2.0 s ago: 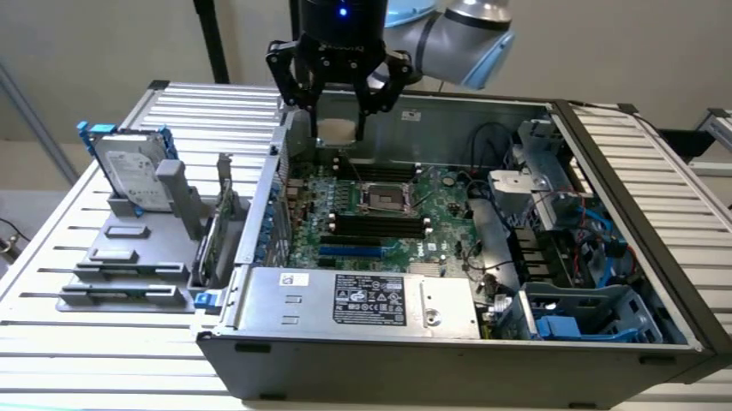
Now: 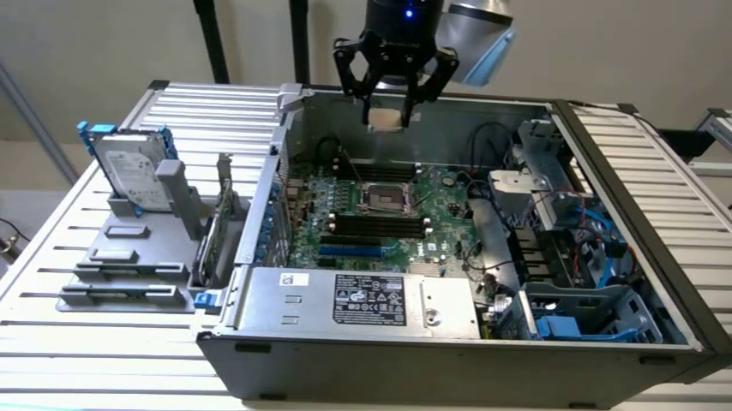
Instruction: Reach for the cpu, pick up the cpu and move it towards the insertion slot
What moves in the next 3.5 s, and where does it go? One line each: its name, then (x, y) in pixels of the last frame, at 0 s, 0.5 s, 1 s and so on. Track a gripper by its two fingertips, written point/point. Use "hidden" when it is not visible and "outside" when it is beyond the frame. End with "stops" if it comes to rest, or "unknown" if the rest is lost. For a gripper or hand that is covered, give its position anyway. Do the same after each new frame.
square silver CPU: (385, 120) (392, 115) (398, 113) stops
black robot gripper: (365, 123)/(405, 127) (373, 119)/(411, 122) (379, 116)/(416, 120) stops

